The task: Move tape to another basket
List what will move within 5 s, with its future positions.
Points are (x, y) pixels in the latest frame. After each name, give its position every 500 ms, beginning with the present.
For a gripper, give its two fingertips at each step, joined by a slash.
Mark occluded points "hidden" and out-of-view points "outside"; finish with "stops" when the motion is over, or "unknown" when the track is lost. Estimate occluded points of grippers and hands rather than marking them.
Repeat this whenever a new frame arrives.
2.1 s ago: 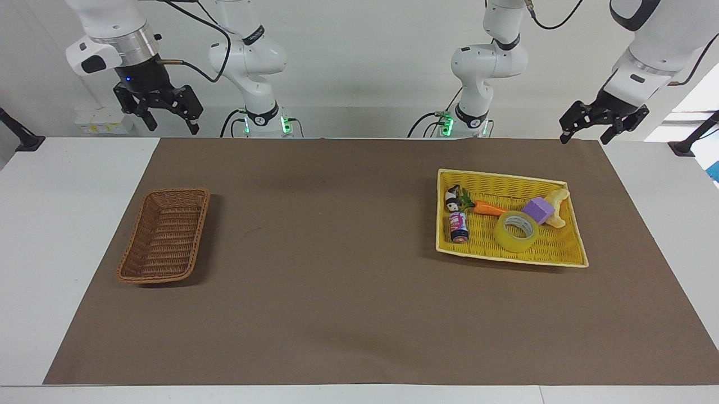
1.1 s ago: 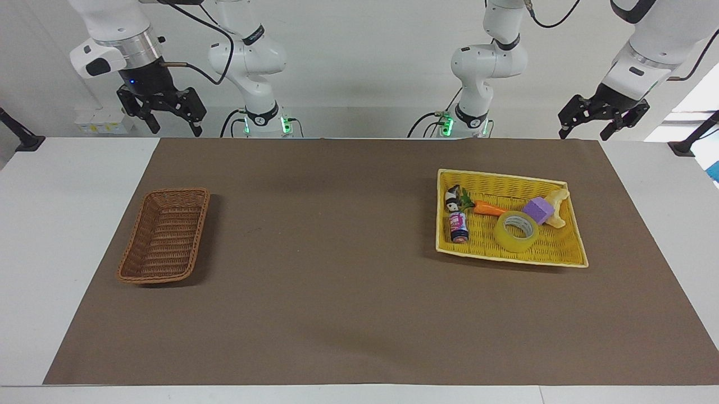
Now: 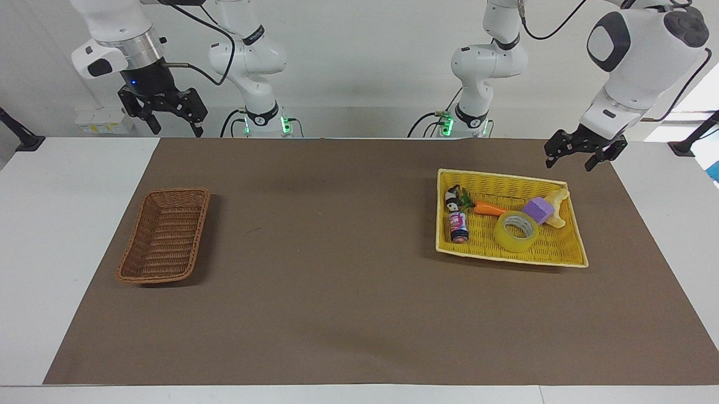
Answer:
yellow tape roll: (516, 231) (516, 231) (515, 231) (514, 230) (518, 226) (523, 220) (505, 214) (462, 210) (415, 195) (328, 144) (315, 136)
robot's left gripper: (553, 162)/(590, 164) (533, 198)/(567, 202) (517, 230)/(547, 237) (522, 244)/(531, 246) (526, 236)/(534, 238) (534, 226)/(543, 228) (519, 220)/(528, 220) (443, 211)/(451, 210) (373, 183)/(381, 185) (337, 156)/(345, 159) (321, 148)/(328, 151)
robot's right gripper: (159, 131)/(199, 134) (159, 132)/(198, 135) (159, 132)/(198, 135) (159, 133)/(199, 136) (159, 133)/(198, 136) (159, 133)/(198, 136) (159, 133)/(198, 136) (185, 135)/(222, 130) (240, 136)/(274, 121) (265, 141)/(298, 124) (270, 139)/(302, 122)

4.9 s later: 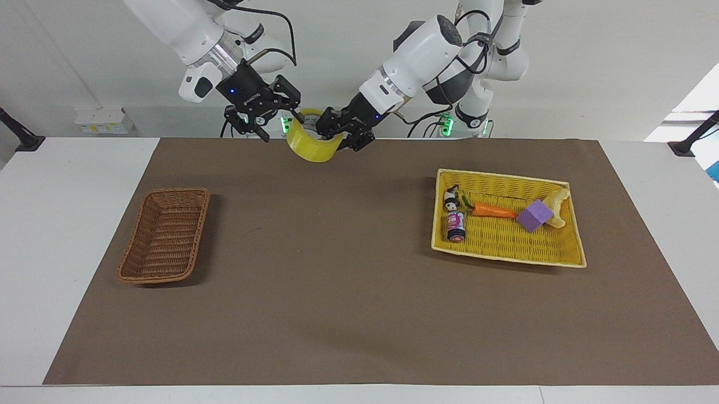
yellow tape roll: (315, 136) (310, 133) (302, 130) (290, 129) (258, 133) (228, 150) (211, 167) (171, 215) (169, 230) (166, 240) (167, 239)
robot's left gripper: (321, 149)/(329, 152) (313, 143)/(320, 147) (307, 134)/(322, 141) (303, 125)/(331, 138) (305, 126)/(329, 139) (328, 134)/(353, 142) (402, 176)/(431, 176) (475, 192)/(507, 190) (501, 191)/(531, 185) (520, 190)/(549, 183) (561, 171)/(588, 162)
robot's right gripper: (269, 140)/(301, 123) (282, 135)/(301, 124) (282, 138)/(296, 131) (274, 140)/(285, 134) (244, 143)/(254, 138) (213, 153)/(224, 149) (161, 206)/(171, 203) (154, 234)/(164, 232) (153, 238)/(161, 236) (142, 240)/(163, 235) (118, 236)/(153, 233)

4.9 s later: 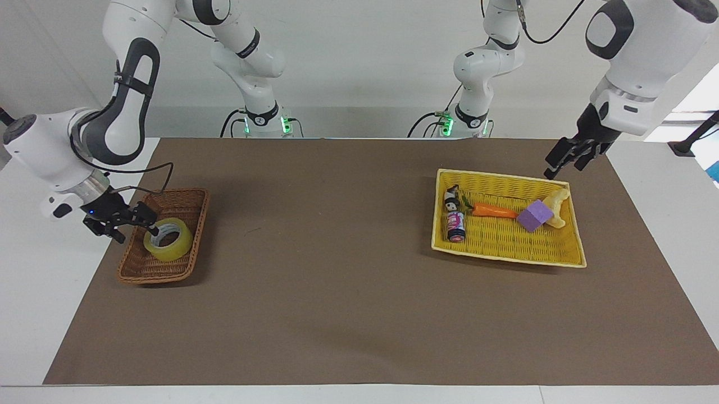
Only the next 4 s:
robot's left gripper: (563, 171)/(590, 162) (545, 180)/(578, 175) (543, 171)/(579, 171) (546, 167)/(582, 166) (548, 167)/(584, 166) (549, 167)/(584, 166) (558, 161)/(595, 158) (561, 150)/(599, 147) (564, 150)/(602, 146)
robot's right gripper: (118, 238)/(153, 234) (146, 210)/(182, 213) (137, 153)/(175, 159) (133, 144)/(169, 150) (130, 138)/(166, 143) (132, 130)/(171, 135) (140, 131)/(180, 136) stops

